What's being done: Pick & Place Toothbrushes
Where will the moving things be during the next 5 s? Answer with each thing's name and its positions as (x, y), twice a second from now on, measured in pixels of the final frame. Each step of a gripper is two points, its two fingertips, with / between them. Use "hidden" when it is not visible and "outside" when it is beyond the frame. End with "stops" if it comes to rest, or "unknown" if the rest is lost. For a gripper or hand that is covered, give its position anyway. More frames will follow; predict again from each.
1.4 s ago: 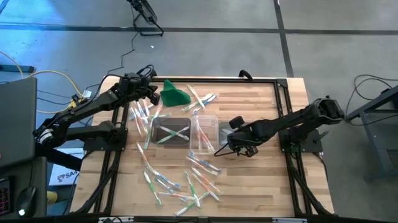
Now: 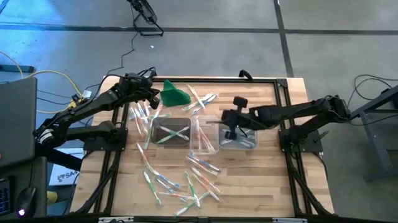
orange wrapped toothbrush: (146, 111) (146, 111) (146, 111) (146, 111) (146, 111) (146, 111) (146, 111) (146, 111) (146, 111) (146, 111) (150, 102)
robot's left gripper: (160, 91)/(160, 91) (160, 91)/(160, 91) (161, 87)/(161, 87) (158, 87)/(158, 87) (145, 91)/(145, 91) (148, 96)/(148, 96) (141, 97)/(146, 97) (142, 97)/(148, 96) (141, 100)/(147, 100) (143, 100)/(146, 100) (151, 95)/(151, 95)
robot's right gripper: (224, 117)/(224, 116) (230, 97)/(230, 97) (229, 79)/(229, 79) (233, 78)/(233, 78) stops

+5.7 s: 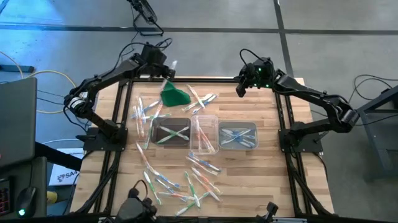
orange wrapped toothbrush: (168, 76) (187, 92) (195, 105) (201, 120) (204, 130) (205, 134) stops
robot's left gripper: (172, 71)/(172, 71) (191, 88)/(191, 88) (200, 107)/(200, 107) (205, 119)/(205, 119) (208, 120)/(208, 120) (208, 128)/(208, 128) (206, 127)/(209, 129) (206, 122)/(208, 124) (202, 113)/(203, 113) stops
robot's right gripper: (234, 78)/(234, 78) (236, 78)/(236, 78) (241, 77)/(241, 76) stops

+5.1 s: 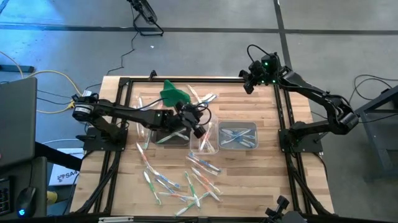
robot's left gripper: (203, 113)/(203, 113) (199, 101)/(199, 101) (192, 87)/(192, 87) (194, 83)/(194, 84) (193, 83)/(193, 83) (192, 86)/(192, 86) (195, 84)/(195, 85) (195, 91)/(194, 97) (197, 92)/(196, 98) (195, 97)/(194, 102) (197, 97)/(197, 97)

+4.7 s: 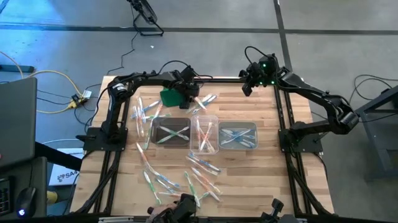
orange wrapped toothbrush: (196, 98) (199, 97) (203, 93) (207, 85) (206, 94) (206, 110) (206, 123) (206, 132) (205, 134) stops
robot's left gripper: (195, 98)/(194, 102) (198, 96)/(198, 97) (200, 92)/(200, 92) (202, 84)/(203, 84) (203, 102)/(203, 102) (202, 106)/(203, 106) (202, 117)/(203, 117) (203, 127)/(203, 127) (204, 131)/(204, 131) (203, 133)/(205, 133) (202, 126)/(207, 129)

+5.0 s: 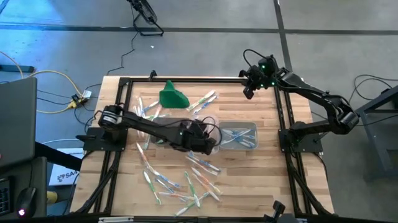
robot's left gripper: (202, 126)/(207, 129) (206, 118)/(206, 118) (203, 101)/(203, 101) (200, 96)/(200, 96) (185, 91)/(185, 91) (182, 88)/(182, 88) (189, 85)/(189, 85) (197, 86)/(197, 86) (197, 90)/(200, 94) (197, 95)/(200, 100) (196, 100)/(199, 104)
robot's right gripper: (241, 83)/(241, 83) (242, 84)/(242, 84) (242, 84)/(242, 84) (241, 84)/(241, 84) (239, 77)/(239, 77) (236, 78)/(236, 78) (234, 78)/(234, 78) (236, 78)/(236, 78) (237, 80)/(237, 80) (237, 84)/(237, 84) (237, 83)/(237, 83)

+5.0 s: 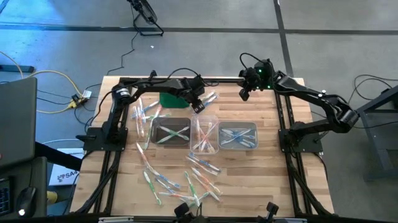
green wrapped toothbrush: (201, 100) (204, 100) (205, 98) (203, 91) (200, 90) (185, 99) (174, 116) (173, 126) (173, 129) (173, 132) (173, 132)
robot's left gripper: (196, 100)/(199, 104) (196, 101)/(198, 103) (204, 99)/(204, 99) (199, 91)/(199, 91) (195, 91)/(195, 91) (178, 99)/(178, 99) (168, 124)/(168, 124) (166, 130)/(166, 130) (165, 130)/(165, 131) (164, 128)/(166, 132) (169, 121)/(170, 125)

